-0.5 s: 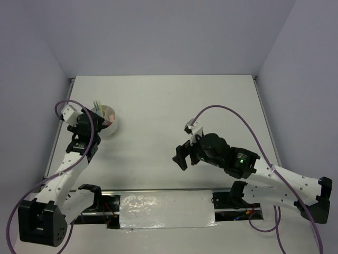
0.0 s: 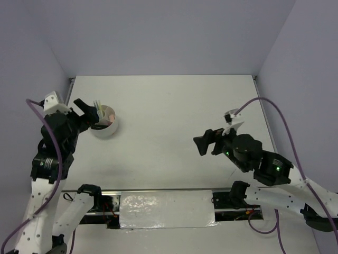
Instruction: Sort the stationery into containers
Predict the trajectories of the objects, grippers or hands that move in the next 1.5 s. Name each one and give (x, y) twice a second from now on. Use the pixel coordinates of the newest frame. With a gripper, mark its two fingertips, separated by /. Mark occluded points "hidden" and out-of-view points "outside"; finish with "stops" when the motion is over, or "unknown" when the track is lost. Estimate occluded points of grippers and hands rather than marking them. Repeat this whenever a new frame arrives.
robot's left gripper: (76, 116)/(94, 107) (81, 142)/(100, 137) (77, 145)/(96, 140) (76, 145)/(96, 140)
robot's right gripper: (195, 137)/(213, 132) (234, 130)/(252, 127) (240, 138)/(257, 134) (234, 138)/(252, 135)

